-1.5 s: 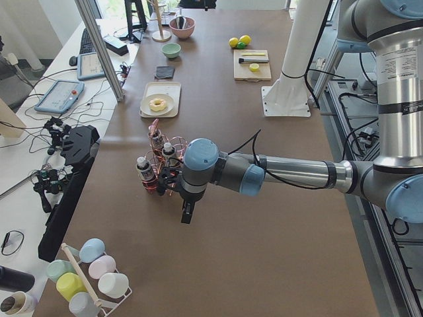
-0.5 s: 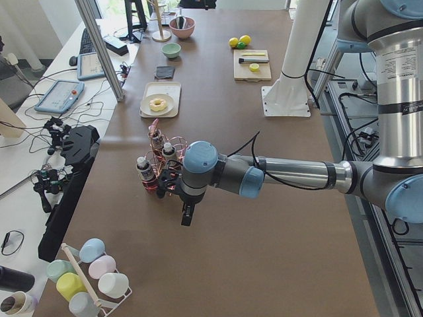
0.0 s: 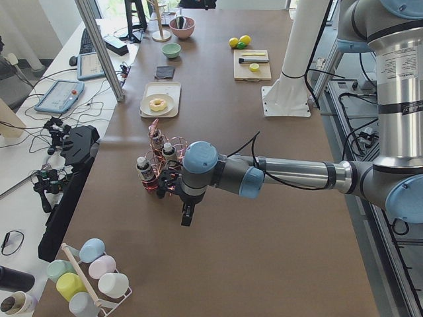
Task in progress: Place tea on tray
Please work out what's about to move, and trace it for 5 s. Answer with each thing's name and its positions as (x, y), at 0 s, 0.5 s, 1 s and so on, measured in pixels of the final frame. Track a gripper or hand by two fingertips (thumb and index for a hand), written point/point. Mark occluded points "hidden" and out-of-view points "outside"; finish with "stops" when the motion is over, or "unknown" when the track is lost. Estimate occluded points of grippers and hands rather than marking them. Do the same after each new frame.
robot's left gripper: (185, 222)/(189, 198) (185, 221)/(189, 198) (185, 222)/(189, 199) (185, 223)/(189, 200) (185, 222)/(190, 199) (179, 217)/(186, 194) (176, 205)/(184, 184) (191, 174)/(197, 155) (196, 152)/(201, 134) (184, 147)/(188, 132) (174, 149)/(182, 136)

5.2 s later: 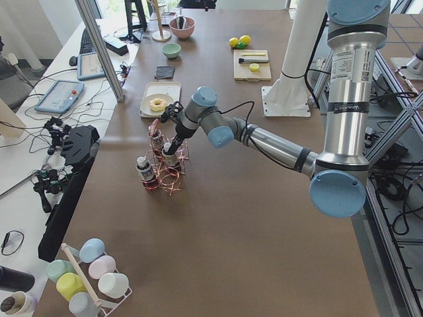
tea bottle with white cap: (172, 160) (172, 160) (172, 160) (172, 160) (172, 160) (171, 156) (169, 147) (174, 137) (185, 128) (190, 114) (189, 97)
robot's left gripper: (170, 154)/(179, 140) (167, 156)/(175, 141) (165, 154)/(173, 140) (162, 155)/(169, 142) (164, 151)/(167, 145) (164, 148)/(167, 142) (161, 137)/(164, 130) (162, 121)/(166, 115) (182, 117)/(184, 110) (183, 101)/(184, 95) (181, 81)/(182, 76)

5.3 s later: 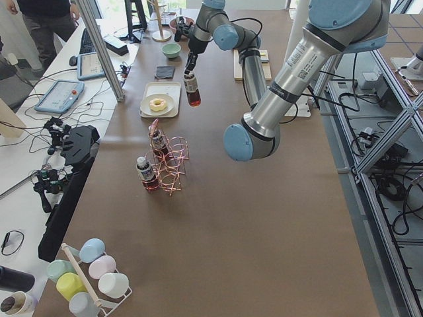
tea bottle with white cap: (192, 89) (203, 84) (212, 80) (215, 82) (217, 84) stops
human hand (person's right) on the left: (16, 11)/(15, 15) (17, 37)/(15, 42) (18, 60)/(16, 65) (21, 56)/(19, 60) (24, 53)/(22, 56) outside outside outside outside outside (39, 63)/(42, 66)
human hand (person's left) on the right: (72, 17)/(76, 20) (61, 13)/(65, 16) (51, 10)/(56, 12) (53, 14)/(58, 16) (54, 17)/(59, 20) outside outside outside outside outside (29, 58)/(28, 64)
robot's left gripper: (187, 75)/(187, 70) (203, 67)/(203, 63) (211, 68)/(211, 64) (214, 71)/(214, 67) (215, 72)/(215, 68) (216, 73)/(216, 69) (216, 74)/(216, 70) (215, 74)/(216, 68) (211, 70)/(213, 60) (196, 81)/(199, 71) (184, 105)/(190, 94)

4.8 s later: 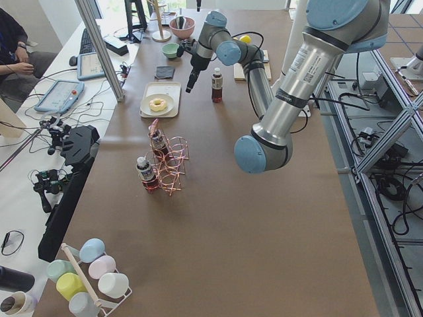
human hand (person's right) on the left: (31, 65)/(34, 69) (51, 60)/(56, 61) (68, 55)/(75, 54) (66, 60)/(71, 58) (65, 61)/(71, 61) stops
human hand (person's left) on the right: (26, 58)/(24, 64) (33, 58)/(34, 64) (41, 58)/(43, 64) (49, 55)/(51, 60) stops
robot's left gripper: (187, 94)/(192, 83) (180, 127)/(188, 113) (189, 160)/(196, 143) (198, 188)/(205, 169) (198, 215)/(207, 193) (200, 230)/(208, 207) stops
robot's right gripper: (198, 14)/(198, 8) (197, 18)/(197, 13) (191, 28)/(192, 21) (191, 42)/(191, 35) (201, 59)/(201, 51) (206, 62)/(207, 54) (212, 66)/(213, 58) (218, 71)/(219, 63) (219, 74)/(220, 68) (218, 75)/(219, 69) (216, 76)/(216, 70)

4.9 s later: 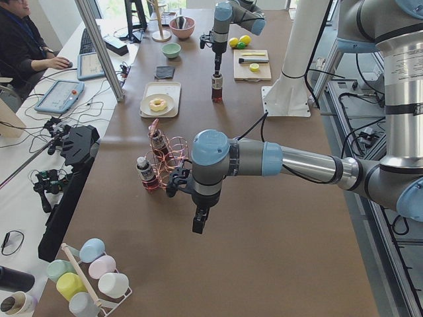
tea bottle with white cap: (217, 87) (217, 87) (217, 87) (217, 86) (216, 85) (212, 81) (199, 75) (179, 70) (168, 71) (159, 73) (160, 77)
human hand (person's right) on the left: (65, 61)/(71, 64) (65, 61)/(71, 64) (65, 61)/(71, 64) (65, 61)/(71, 64) (65, 61)/(71, 64) (64, 61)/(70, 64) (61, 54)/(67, 57) (54, 36)/(58, 39) (43, 27)/(47, 28) (31, 20)/(35, 18) (48, 43)/(53, 45)
human hand (person's left) on the right: (51, 55)/(54, 60) (51, 55)/(54, 60) (51, 55)/(54, 60) (51, 55)/(54, 60) (51, 55)/(54, 60) (51, 55)/(54, 60) (51, 46)/(54, 50) (50, 21)/(54, 24) (61, 11)/(66, 13) (75, 5)/(81, 6) (54, 37)/(58, 41)
robot's left gripper: (199, 230)/(207, 206) (199, 230)/(206, 206) (196, 229)/(204, 205) (195, 230)/(203, 206) (194, 229)/(202, 205) (189, 227)/(198, 203) (187, 225)/(195, 201) (185, 222)/(193, 198) (182, 220)/(190, 196) stops
robot's right gripper: (216, 76)/(217, 69) (214, 77)/(215, 70) (214, 76)/(215, 70) (214, 76)/(215, 71) (214, 74)/(215, 71) (210, 70)/(211, 67) (195, 62)/(195, 59) (173, 57)/(174, 53) (158, 56)/(160, 53) (153, 61)/(154, 58) (154, 66)/(155, 63)

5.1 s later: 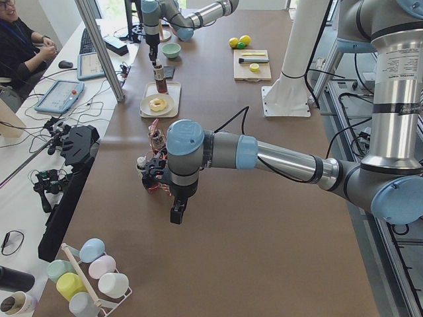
human hand (person's right) on the left: (52, 47)/(57, 50) (54, 49)/(59, 52) (58, 54)/(64, 56) (64, 60)/(70, 63) stops
human hand (person's left) on the right: (50, 43)/(54, 47) (49, 49)/(53, 53) (49, 53)/(53, 57) (49, 55)/(53, 60) stops
robot's left gripper: (178, 221)/(187, 197) (175, 221)/(184, 197) (174, 221)/(183, 197) (174, 220)/(183, 196) (174, 220)/(183, 196) (175, 221)/(184, 197) (175, 223)/(184, 199) (173, 235)/(182, 210) (180, 242)/(187, 216) (183, 229)/(188, 205) (182, 227)/(187, 203)
robot's right gripper: (154, 67)/(155, 64) (154, 67)/(155, 62) (154, 60)/(157, 52) (164, 46)/(166, 39) (171, 34)/(174, 28) (186, 19)/(185, 12) (200, 4)/outside (209, 4)/outside stops

